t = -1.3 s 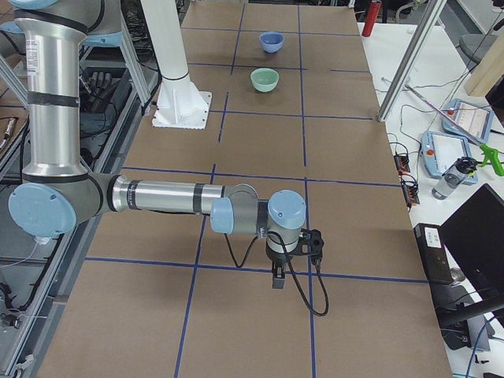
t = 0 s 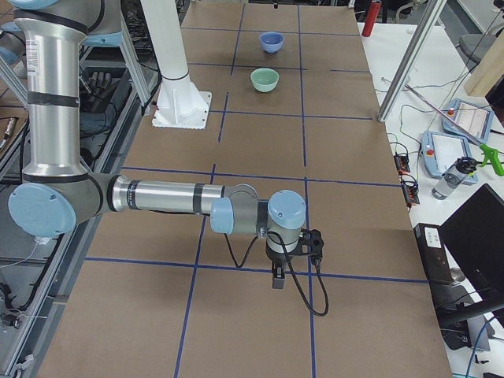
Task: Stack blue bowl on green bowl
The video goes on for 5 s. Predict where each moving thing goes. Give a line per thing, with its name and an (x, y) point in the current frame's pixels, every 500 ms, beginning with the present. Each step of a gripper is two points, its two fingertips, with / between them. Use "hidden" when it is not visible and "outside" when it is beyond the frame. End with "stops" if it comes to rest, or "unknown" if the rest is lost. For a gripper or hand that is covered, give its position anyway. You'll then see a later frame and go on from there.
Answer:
blue bowl: (272, 42) (272, 42) (272, 41) (272, 41) (272, 40) (275, 42) (276, 49) (270, 66) (266, 73) (264, 77) (264, 78)
left gripper: (276, 9)/(276, 6) (275, 29)/(275, 26) (274, 33)/(274, 30) (273, 33)/(273, 30) (272, 33)/(272, 31) (274, 35)/(274, 33) (273, 41)/(273, 39) (267, 58)/(267, 55) (263, 65)/(263, 62) (263, 67)/(263, 64) (267, 62)/(267, 59)

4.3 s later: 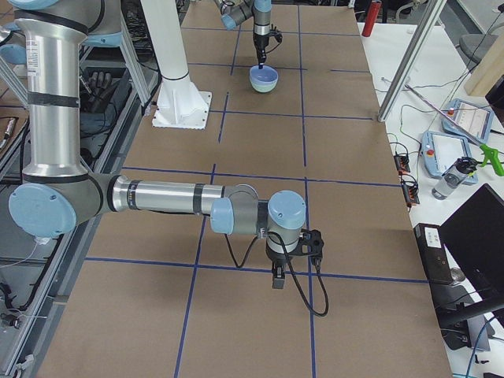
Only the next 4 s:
left gripper: (261, 68)/(261, 66) (265, 64)/(265, 61) (270, 60)/(270, 56) outside outside outside outside outside outside

